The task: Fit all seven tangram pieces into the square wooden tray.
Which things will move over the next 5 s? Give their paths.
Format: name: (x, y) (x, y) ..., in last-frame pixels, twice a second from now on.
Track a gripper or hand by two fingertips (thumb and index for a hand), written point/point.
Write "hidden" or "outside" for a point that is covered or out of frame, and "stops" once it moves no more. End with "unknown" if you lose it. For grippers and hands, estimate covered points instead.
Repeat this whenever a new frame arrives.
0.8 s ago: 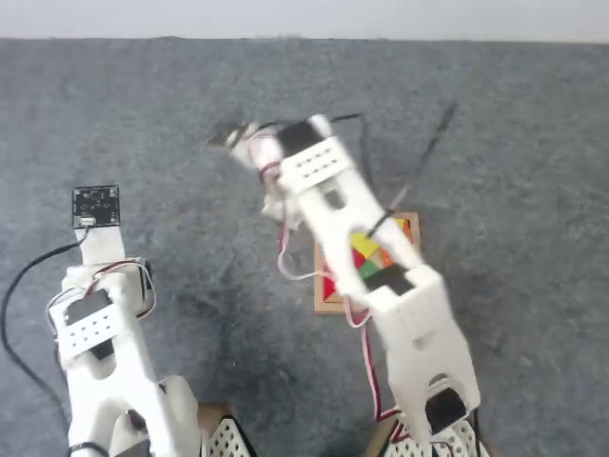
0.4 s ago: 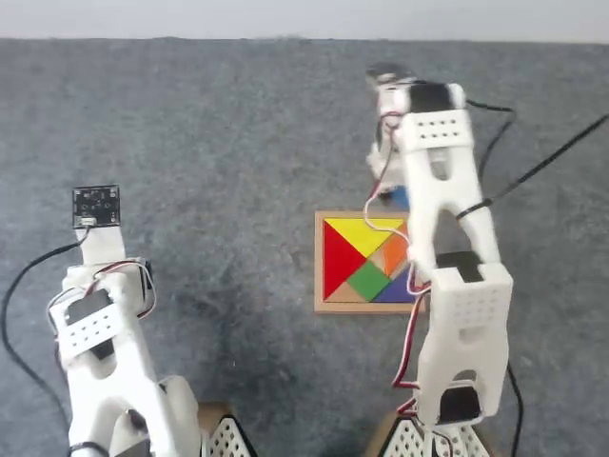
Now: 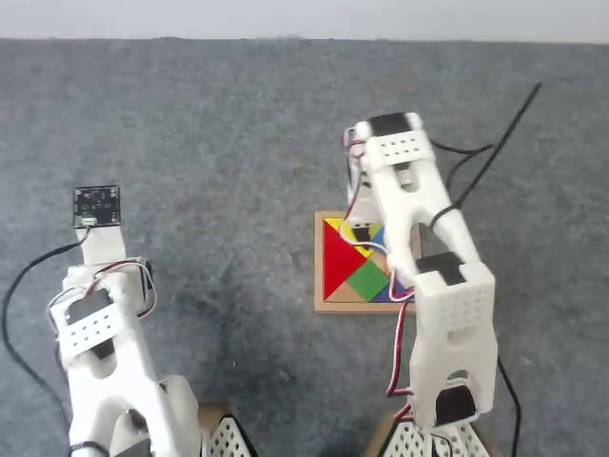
small blue triangle piece: (383, 239) (378, 252) stops
left gripper: (124, 278)/(139, 274) (131, 276)/(146, 274) (132, 276)/(147, 274) (132, 276)/(147, 274) (132, 276)/(147, 274) (140, 277)/(155, 276) (163, 283)/(179, 286) (177, 304)/(191, 307) (180, 307)/(194, 311) stops
right gripper: (374, 238)/(391, 235) (371, 251)/(388, 246) (379, 250)/(395, 246) (390, 248)/(404, 245) (408, 244)/(421, 242) (483, 238)/(496, 240) (500, 280)/(512, 281) (476, 307)/(489, 305) (469, 316)/(481, 314) (464, 322)/(476, 320) (462, 324)/(475, 322)

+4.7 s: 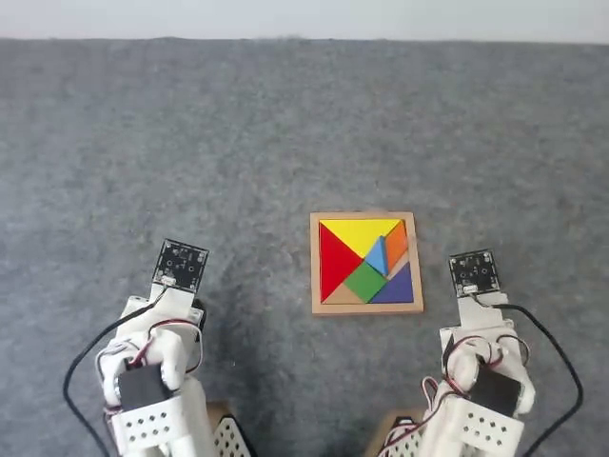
right gripper: (462, 324)/(475, 322) (462, 324)/(475, 322) (462, 324)/(475, 322) (462, 324)/(475, 322) (462, 324)/(474, 322) (462, 324)/(474, 322) (458, 323)/(471, 321) (450, 322)/(462, 319) (443, 322)/(455, 317) stops
human hand: outside outside (587, 447)/(574, 401) (540, 407)/(535, 367) (510, 359)/(505, 310) outside outside outside outside outside outside

